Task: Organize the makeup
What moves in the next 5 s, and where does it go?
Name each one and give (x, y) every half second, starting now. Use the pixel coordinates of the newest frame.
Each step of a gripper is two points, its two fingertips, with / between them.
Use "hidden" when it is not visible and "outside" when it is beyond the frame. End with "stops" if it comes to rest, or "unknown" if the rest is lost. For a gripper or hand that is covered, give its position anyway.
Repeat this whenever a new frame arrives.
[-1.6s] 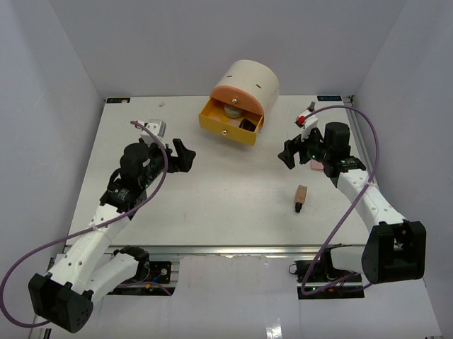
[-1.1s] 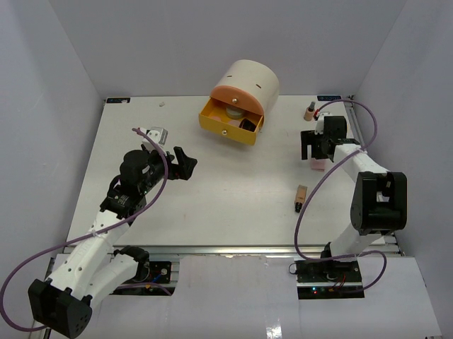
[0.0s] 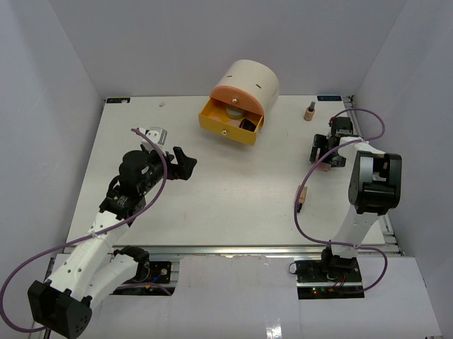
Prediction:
yellow drawer: (231, 122) (231, 122) (231, 122) (231, 122) (231, 122) (231, 122) (231, 122) (233, 119) (239, 113) stops
robot's left gripper: (174, 155)/(196, 159) (174, 155)/(195, 159) (174, 155)/(195, 159) (171, 154)/(193, 158) (169, 153)/(191, 156) (168, 153)/(190, 156) (168, 153)/(190, 156) (166, 152)/(189, 155) (166, 152)/(188, 155) (178, 156)/(198, 161) (210, 148)/(224, 148)
robot's right gripper: (312, 162)/(331, 166) (315, 162)/(327, 164) (302, 154)/(314, 152) (245, 127)/(254, 115) (241, 116)/(250, 104) (234, 123)/(246, 103) (223, 147)/(223, 147) (230, 142)/(231, 139) (232, 134)/(242, 117) (228, 157)/(230, 139) (280, 155)/(283, 149)

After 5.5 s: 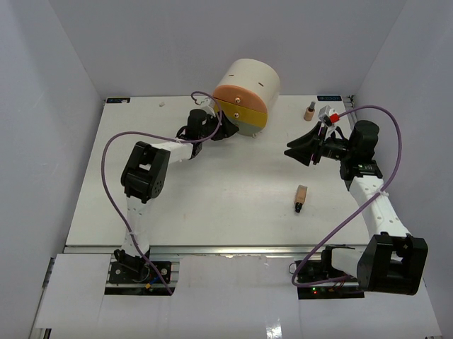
gray-green drawer: (239, 125) (239, 125) (238, 126) (236, 129) (231, 134) stops
robot's left gripper: (228, 130)/(238, 128) (230, 128)/(238, 125) (233, 126)/(237, 124) (227, 137)/(231, 136) (220, 146)/(227, 144) (206, 132)/(223, 131) (178, 144)/(198, 150) (169, 151)/(191, 157) stops
robot's right gripper: (284, 151)/(287, 144) (284, 151)/(287, 144) (284, 151)/(287, 145) (285, 151)/(288, 145) (285, 152)/(289, 145) (284, 161)/(292, 147) (302, 197)/(295, 176) (308, 208)/(293, 192) (303, 200)/(297, 193) (277, 182)/(274, 174) (237, 129)/(240, 121)

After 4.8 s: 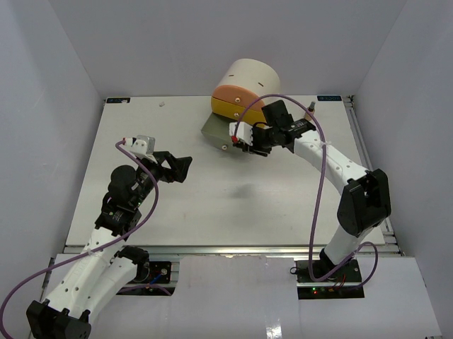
small peach foundation bottle: (309, 112) (309, 112) (309, 112) (309, 112) (309, 112) hidden hidden (308, 126) hidden hidden hidden
robot's right gripper: (250, 153)/(250, 144) (237, 133)/(241, 125) (238, 137)/(245, 124) (289, 118)/(308, 111) (297, 107)/(317, 109) (300, 106)/(319, 110) (305, 111)/(315, 114) (303, 120)/(311, 121) (274, 115)/(281, 109) (234, 135)/(238, 126) (243, 146)/(249, 127)

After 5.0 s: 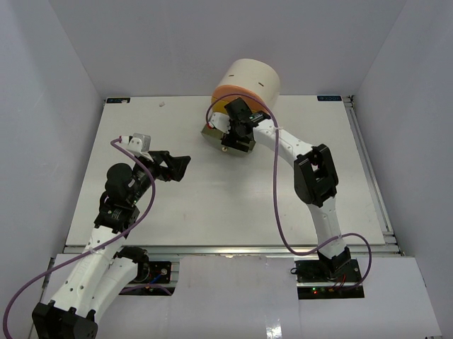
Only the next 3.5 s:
gray-green drawer: (230, 136) (230, 135) (230, 135) (236, 129) (239, 124) stops
robot's right gripper: (243, 146)/(249, 126) (229, 144)/(234, 121) (227, 167)/(228, 165) (230, 149)/(238, 135) (238, 141)/(249, 124) (239, 145)/(252, 125) (283, 158)/(303, 143) (289, 163)/(311, 150)

